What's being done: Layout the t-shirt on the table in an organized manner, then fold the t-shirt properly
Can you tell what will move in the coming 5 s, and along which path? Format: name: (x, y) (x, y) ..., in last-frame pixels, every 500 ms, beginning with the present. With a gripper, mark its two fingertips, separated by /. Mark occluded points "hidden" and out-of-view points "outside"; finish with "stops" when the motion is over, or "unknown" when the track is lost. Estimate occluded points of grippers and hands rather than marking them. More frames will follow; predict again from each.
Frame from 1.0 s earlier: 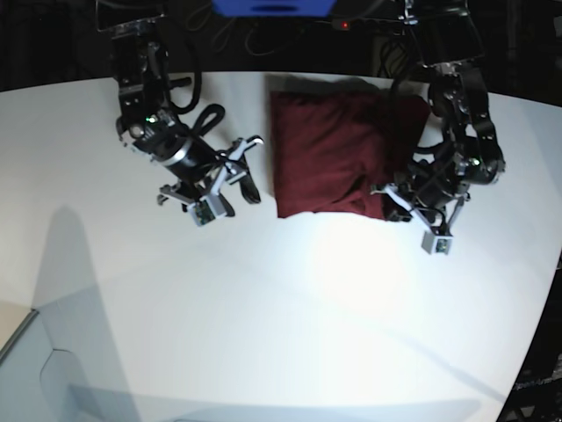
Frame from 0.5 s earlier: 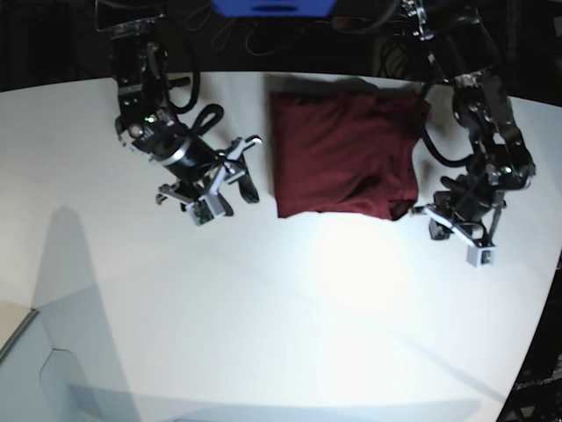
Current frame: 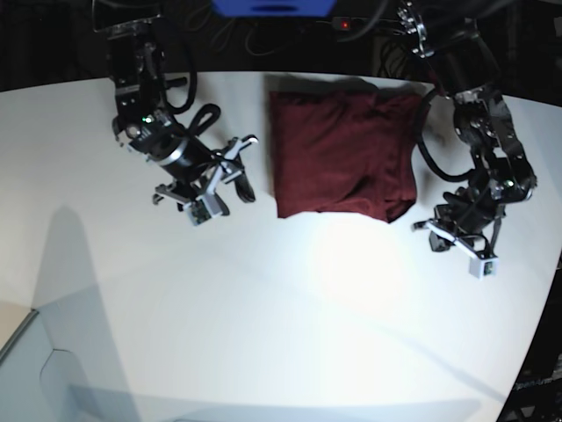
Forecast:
dark red t-shirt: (343, 153) (343, 153) (343, 153) (341, 154) (334, 160) (307, 175) (258, 183) (252, 188) (247, 193) stops
robot's left gripper: (433, 249)/(433, 249) (424, 257)/(391, 259) (438, 185)/(395, 184) (403, 180)/(363, 177) (375, 183)/(349, 179) (331, 217)/(324, 213) (239, 223)/(237, 215) (232, 238)/(229, 215) (246, 314)/(229, 269) (457, 283)/(435, 277) (466, 116)/(466, 116)
robot's right gripper: (253, 202)/(231, 214) (244, 202)/(219, 214) (218, 203)/(191, 214) (213, 199)/(187, 209) (204, 202)/(178, 211) (109, 208)/(83, 209) (66, 176)/(42, 173) (63, 172)/(38, 168) (65, 166)/(40, 162) (72, 144)/(56, 141) (43, 95)/(42, 95)

